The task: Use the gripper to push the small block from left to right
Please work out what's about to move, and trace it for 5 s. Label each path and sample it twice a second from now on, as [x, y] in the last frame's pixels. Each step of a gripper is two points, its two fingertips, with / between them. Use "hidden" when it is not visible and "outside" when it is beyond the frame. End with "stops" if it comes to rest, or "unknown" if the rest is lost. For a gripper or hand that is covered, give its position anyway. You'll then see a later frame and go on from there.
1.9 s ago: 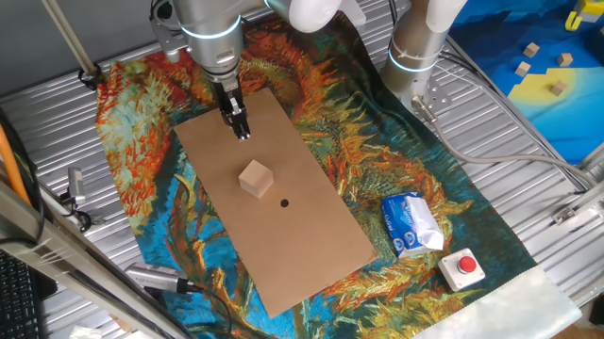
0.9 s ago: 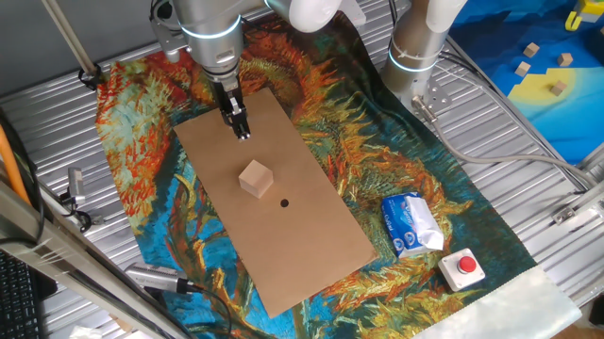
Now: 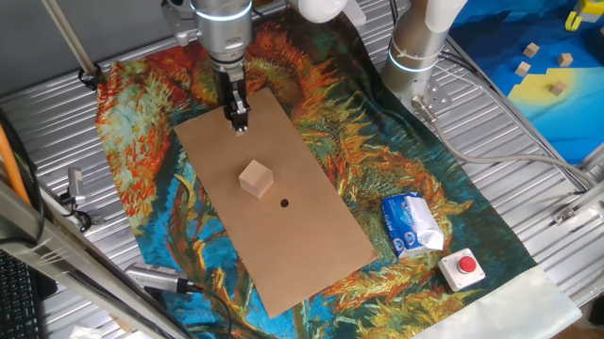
gripper: [238, 131]/[243, 129] [234, 125]/[239, 123] [235, 124]/[240, 122] [237, 134]/[242, 132] [239, 141]/[243, 139] [241, 149]/[245, 147] [242, 151]/[247, 149] stops

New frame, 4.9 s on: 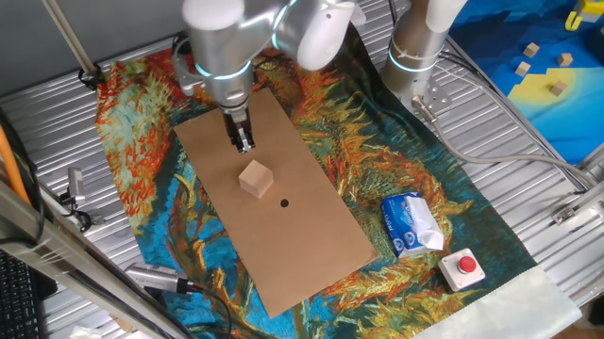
gripper: [244, 152]/[249, 150] [243, 154]/[248, 153] [242, 155]/[246, 153] [240, 159]/[244, 157] [240, 159]/[244, 157] [241, 163]/[246, 161] [242, 164]/[246, 163] [243, 166]/[247, 164] [246, 167]/[250, 165] [244, 171]/[249, 169] [242, 176]/[247, 174]

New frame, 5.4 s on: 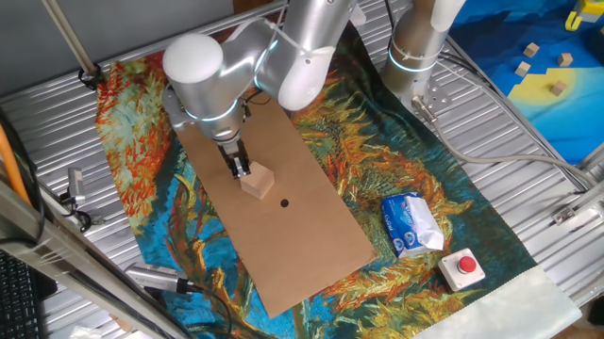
gripper: [242, 177]/[246, 175] [247, 162]/[252, 160] [248, 160]/[252, 158] [248, 158]/[253, 156] stops

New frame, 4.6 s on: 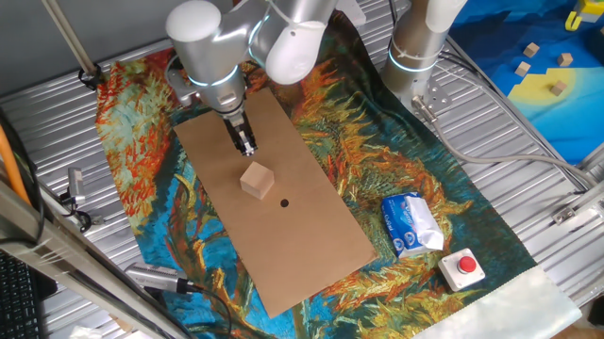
gripper: [248, 154]/[253, 153] [247, 155]/[252, 153] [248, 155]/[253, 153] [248, 155]/[253, 153] [249, 155]/[253, 153] [248, 156]/[253, 154] [245, 164]/[249, 162] [241, 174]/[245, 172] stops

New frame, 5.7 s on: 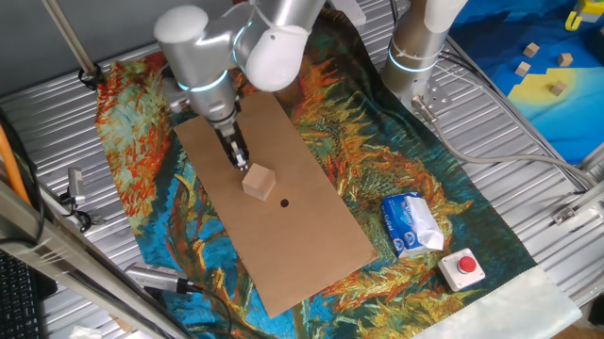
gripper: [242, 169]/[246, 168] [239, 183]/[243, 181] [240, 181]/[244, 179] [241, 175]/[246, 173] [243, 168]/[248, 166] stops

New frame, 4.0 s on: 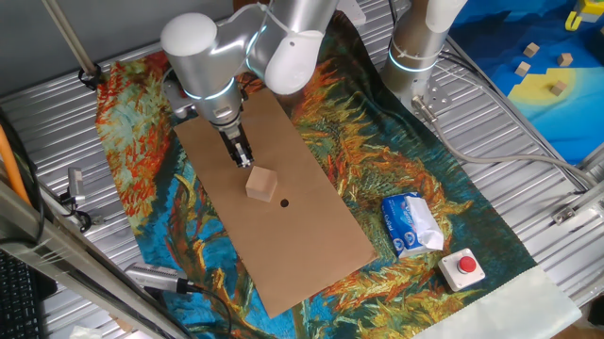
gripper: [244, 166]/[249, 164] [244, 166]/[249, 164] [244, 167]/[249, 165] [244, 167]/[249, 165] [245, 167]/[250, 165] [246, 167]/[251, 165] [256, 161]/[260, 160] [275, 152]/[280, 150] [278, 150]/[283, 148] [269, 152]/[274, 151] [263, 153]/[267, 152]

